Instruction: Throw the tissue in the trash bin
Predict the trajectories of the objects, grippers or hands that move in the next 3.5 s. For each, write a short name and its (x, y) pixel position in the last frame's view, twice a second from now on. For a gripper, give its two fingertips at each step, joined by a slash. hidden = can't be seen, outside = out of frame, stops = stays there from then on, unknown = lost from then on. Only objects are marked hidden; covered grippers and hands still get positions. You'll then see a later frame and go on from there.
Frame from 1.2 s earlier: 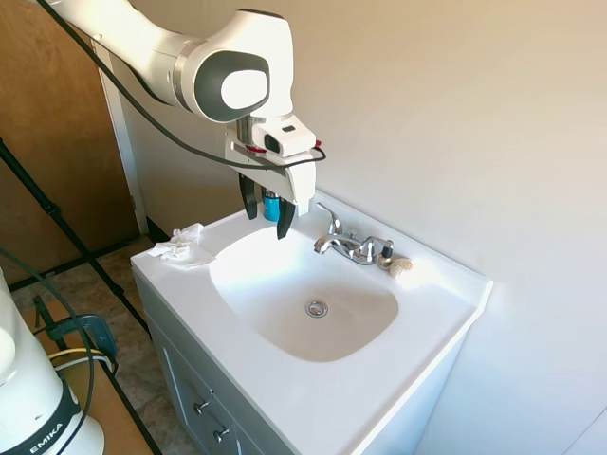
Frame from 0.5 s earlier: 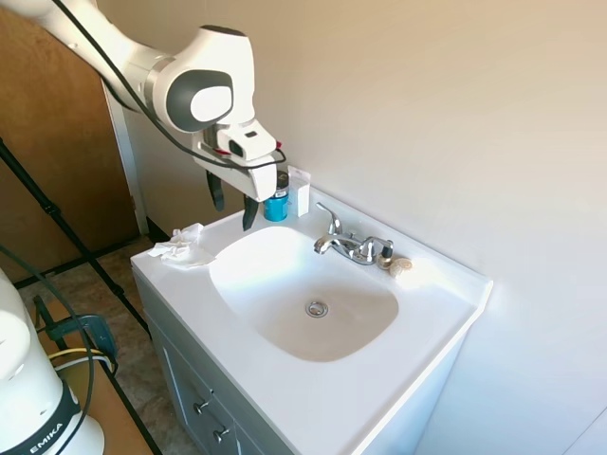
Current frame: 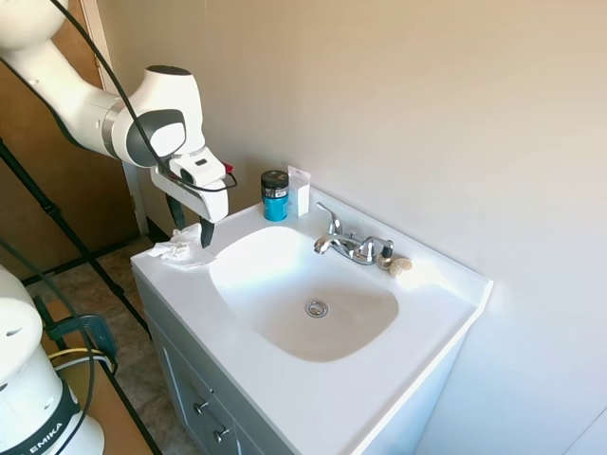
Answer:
crumpled white tissue: (182, 247) (180, 249) (179, 248) (178, 248) (179, 244) (181, 225) (178, 200) (176, 210)
black two-finger robot gripper: (181, 229)/(204, 247) (170, 249)/(191, 268) (169, 249)/(190, 266) (172, 249)/(183, 258) (175, 244)/(179, 248) (175, 226)/(178, 230) (170, 202)/(174, 205) (169, 211)/(173, 214)

